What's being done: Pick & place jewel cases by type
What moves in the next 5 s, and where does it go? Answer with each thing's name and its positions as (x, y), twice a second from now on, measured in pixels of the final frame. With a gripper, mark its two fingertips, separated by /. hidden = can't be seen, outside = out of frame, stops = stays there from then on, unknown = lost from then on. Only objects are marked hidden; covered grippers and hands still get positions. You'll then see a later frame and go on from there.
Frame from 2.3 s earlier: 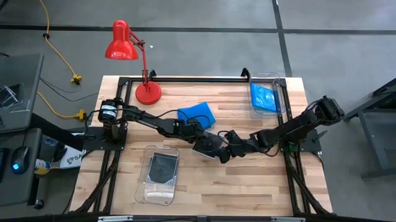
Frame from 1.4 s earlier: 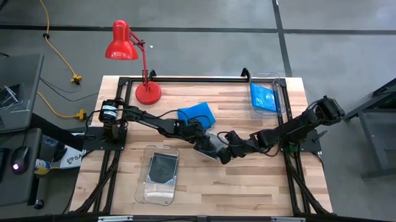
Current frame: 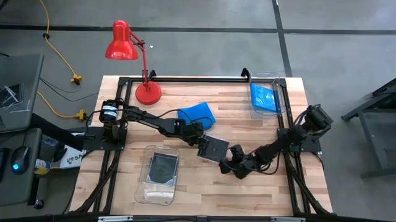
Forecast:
black jewel case: (213, 149) (213, 150) (214, 151) (217, 152) (221, 152) (224, 153) (225, 153) (226, 154) (226, 153) stops
robot's left gripper: (197, 147)/(203, 151) (197, 149)/(203, 153) (201, 150)/(207, 154) (206, 150)/(211, 154) (215, 148)/(218, 152) (214, 150)/(217, 154) (218, 153)/(219, 156) (219, 153)/(220, 157) (220, 155)/(221, 159) (223, 154)/(224, 159) (225, 153)/(226, 159)

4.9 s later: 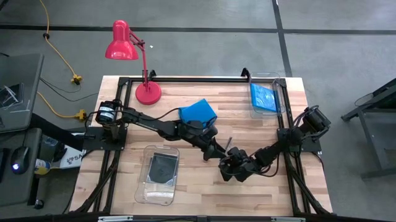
robot's left gripper: (225, 154)/(226, 159) (225, 154)/(226, 160) (225, 154)/(226, 159) (227, 153)/(227, 158) (229, 149)/(228, 154) (234, 139)/(234, 146) (224, 131)/(225, 139) (222, 128)/(225, 136) (225, 130)/(228, 138) (226, 133)/(228, 141) (238, 132)/(240, 140)

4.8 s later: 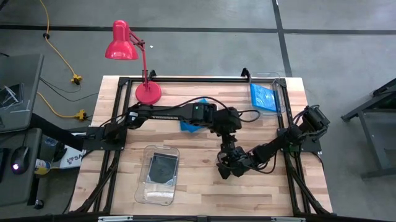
black jewel case: (226, 147) (226, 147) (226, 147) (226, 147) (226, 147) (226, 147) (225, 146) (223, 144) (223, 143) (223, 142) (225, 137)
robot's right gripper: (216, 164)/(221, 160) (216, 164)/(221, 160) (217, 164)/(221, 160) (217, 164)/(221, 159) (217, 164)/(221, 159) (217, 165)/(221, 160) (217, 165)/(221, 160) (217, 166)/(222, 161) (221, 174)/(225, 168) (223, 178)/(227, 173) (223, 177)/(227, 171)

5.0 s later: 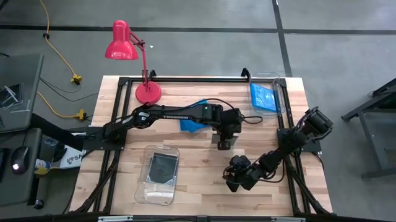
black jewel case: (225, 137) (225, 131) (232, 123) (239, 114) (246, 107) (246, 101) (227, 90) (201, 71) (168, 61) (139, 55) (114, 57)
robot's left gripper: (232, 134)/(232, 136) (232, 131)/(232, 132) (236, 119)/(236, 120) (239, 109)/(239, 110) (239, 100)/(238, 102) (227, 91)/(226, 93) (205, 81)/(204, 84) (177, 64)/(177, 67) (146, 57)/(146, 60) (117, 52)/(117, 55) (90, 51)/(90, 54)

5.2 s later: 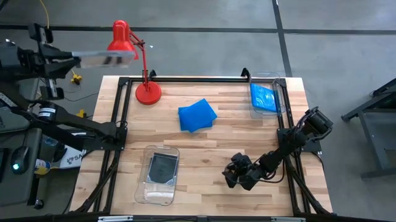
black jewel case: (104, 59) (95, 84) (91, 107) (104, 126) (129, 142) (150, 153) (156, 164) (156, 172) (160, 172) stops
robot's left gripper: (86, 57)/(87, 59) (76, 77)/(76, 80) (74, 100)/(73, 102) (92, 113)/(91, 115) (122, 131)/(121, 133) (151, 143)/(150, 144) (159, 155)/(158, 156) (165, 164)/(164, 165) (170, 161)/(169, 163) (171, 159)/(169, 165) (170, 159)/(168, 166)
robot's right gripper: (222, 173)/(226, 168) (219, 167)/(224, 164) (213, 162)/(218, 160) (213, 160)/(218, 158) (212, 156)/(217, 155) (213, 157)/(218, 155) (214, 158)/(219, 155) (215, 157)/(220, 155) (217, 161)/(222, 158) stops

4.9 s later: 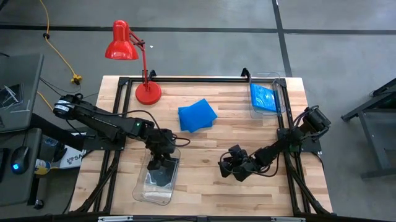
robot's left gripper: (170, 160)/(168, 167) (174, 144)/(173, 152) (177, 125)/(178, 133) (178, 122)/(179, 130) (162, 104)/(164, 113) (162, 106)/(164, 114) (169, 100)/(170, 106) (178, 105)/(178, 108) (183, 98)/(185, 100) (182, 95)/(186, 97) (184, 104)/(187, 106)
robot's right gripper: (218, 163)/(223, 159) (218, 163)/(223, 159) (217, 163)/(222, 160) (217, 168)/(221, 164) (218, 171)/(222, 166) (219, 141)/(222, 136) (229, 110)/(234, 107) (227, 103)/(232, 103) (223, 103)/(229, 103) (221, 105)/(227, 104) (222, 109)/(228, 108)

